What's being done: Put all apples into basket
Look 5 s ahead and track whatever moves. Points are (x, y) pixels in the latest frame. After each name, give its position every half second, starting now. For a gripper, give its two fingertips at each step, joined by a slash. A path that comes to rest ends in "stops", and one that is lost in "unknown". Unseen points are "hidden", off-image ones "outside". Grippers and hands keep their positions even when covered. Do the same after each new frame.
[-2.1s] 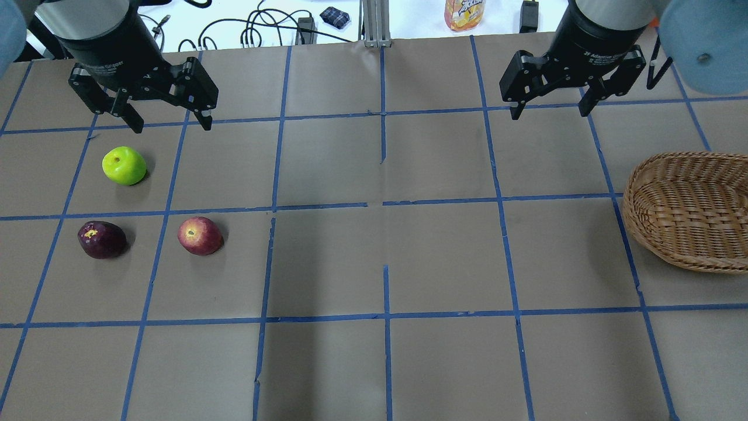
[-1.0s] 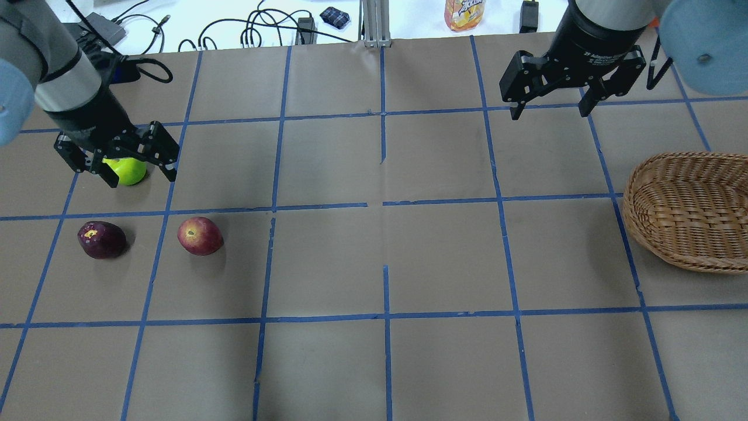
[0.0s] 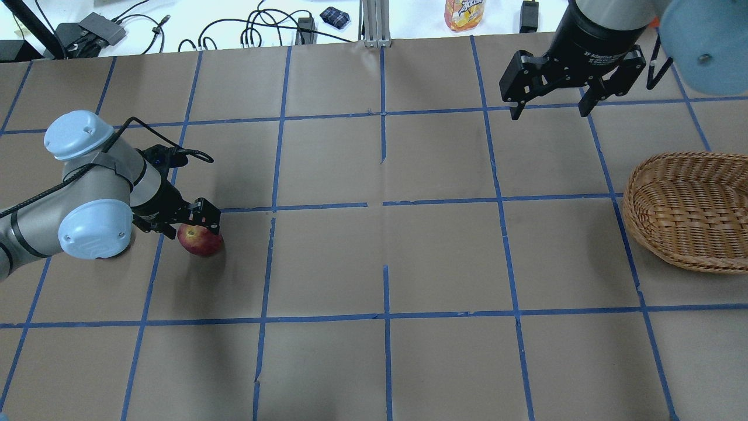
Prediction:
red apple: (200, 236) (200, 236) (222, 223) (311, 199) (381, 189) (392, 188) (392, 188) (392, 188) (392, 188) (392, 187) (427, 165)
robot's left gripper: (176, 234)/(216, 230) (183, 240)/(220, 237) (198, 226)/(231, 222) (309, 199)/(343, 192) (368, 194)/(401, 186) (365, 179)/(404, 170) (271, 152)/(312, 145) (127, 181)/(171, 179) (64, 217)/(107, 217) (69, 228)/(109, 228) (78, 238)/(116, 237)
robot's right gripper: (515, 115)/(578, 112) (515, 115)/(578, 112) (515, 115)/(578, 112) (515, 115)/(577, 112) (514, 115)/(577, 113) (514, 115)/(577, 112) (487, 121)/(546, 122) (393, 146)/(441, 149) (374, 173)/(416, 174) (374, 188)/(412, 188) (392, 166)/(426, 165)

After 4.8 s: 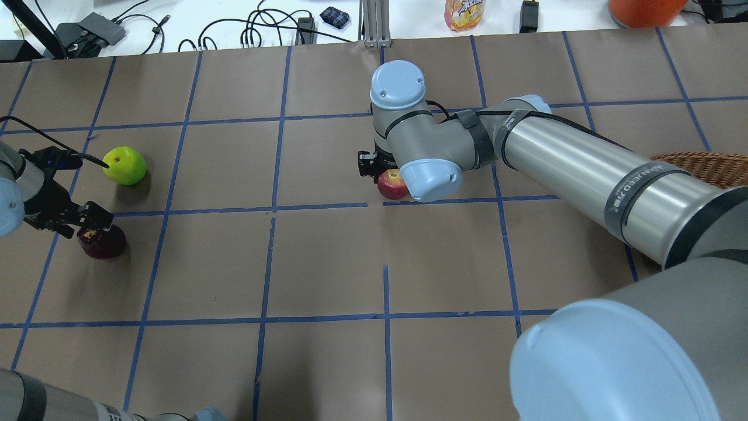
red apple: (394, 181) (490, 133) (653, 138) (740, 181) (741, 196) stops
dark purple apple: (103, 240) (100, 240) (106, 224) (193, 193) (315, 186) (361, 187) (379, 190) stops
robot's left gripper: (73, 235)/(112, 234) (81, 241)/(119, 240) (84, 230)/(119, 228) (176, 194)/(212, 190) (308, 186)/(344, 176) (351, 193)/(385, 180) (359, 194)/(394, 182) (327, 167)/(365, 152) (203, 154)/(242, 140) (96, 150)/(136, 147) (93, 147)/(132, 149)
robot's right gripper: (379, 179)/(412, 179) (465, 133)/(503, 128) (623, 132)/(666, 123) (740, 183)/outside (744, 198)/outside outside (647, 155)/(692, 148) (524, 152)/(571, 153) (424, 157)/(470, 164) (375, 175)/(417, 184) (364, 174)/(405, 182)

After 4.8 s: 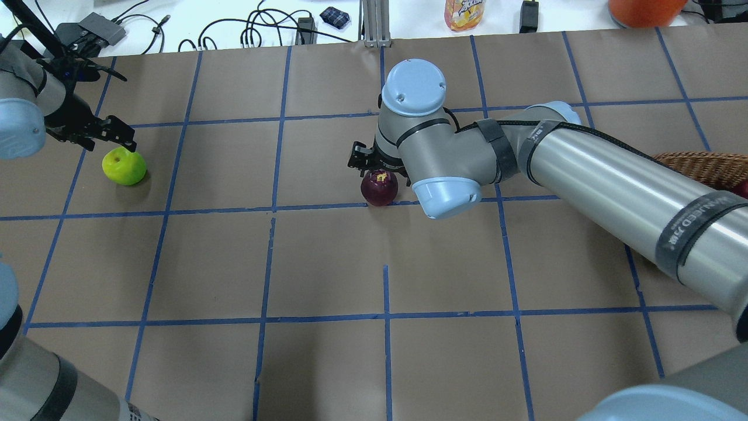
dark purple apple: (380, 187) (381, 187) (382, 186) (426, 165) (509, 144) (638, 160) (724, 190) (724, 194) (720, 194) stops
green apple: (124, 166) (124, 166) (124, 166) (123, 163) (140, 153) (236, 143) (356, 157) (375, 170) (377, 177) stops
robot's left gripper: (93, 147)/(132, 148) (94, 150)/(132, 152) (101, 155)/(138, 157) (108, 163)/(143, 164) (113, 148)/(146, 150) (218, 137)/(253, 135) (340, 156)/(376, 148) (366, 179)/(400, 171) (355, 176)/(395, 169) (314, 143)/(356, 134) (206, 117)/(258, 115)
robot's right gripper: (365, 174)/(407, 183) (364, 179)/(404, 187) (365, 184)/(402, 191) (382, 163)/(418, 168) (488, 139)/(528, 136) (617, 161)/(657, 152) (701, 194)/(734, 183) (703, 196)/(735, 184) (704, 188)/(741, 174) (682, 169)/(723, 156) (547, 146)/(591, 140)

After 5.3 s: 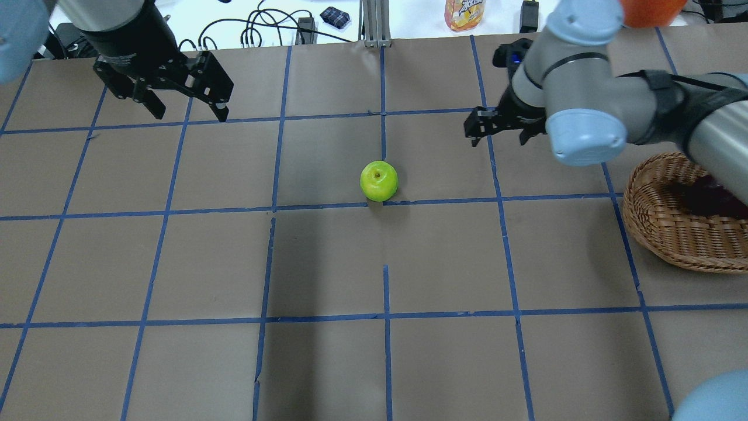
green apple: (379, 181) (379, 181) (379, 181) (379, 181) (380, 182) (387, 172) (488, 140) (616, 159) (664, 178) (681, 187) (673, 188)
robot's left gripper: (167, 116)/(225, 118) (140, 121)/(203, 121) (136, 131)/(200, 131) (134, 128)/(199, 128) stops
robot's right gripper: (476, 143)/(521, 141) (391, 149)/(433, 152) (374, 158)/(416, 162) (361, 170)/(401, 173) (361, 179)/(400, 181) (368, 171)/(404, 172) (462, 140)/(501, 138) (592, 162)/(633, 153) (657, 192)/(695, 181) (659, 185)/(701, 171) (645, 152)/(692, 143)

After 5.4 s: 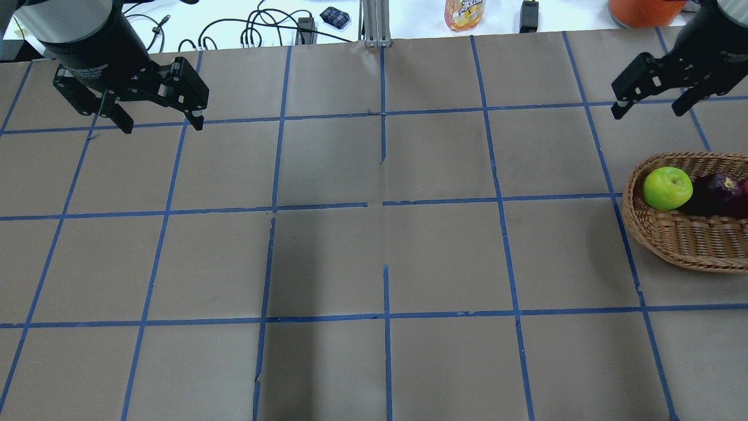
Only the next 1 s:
robot's right gripper: (614, 114)/(671, 112) (539, 103)/(605, 105) (527, 101)/(593, 103)

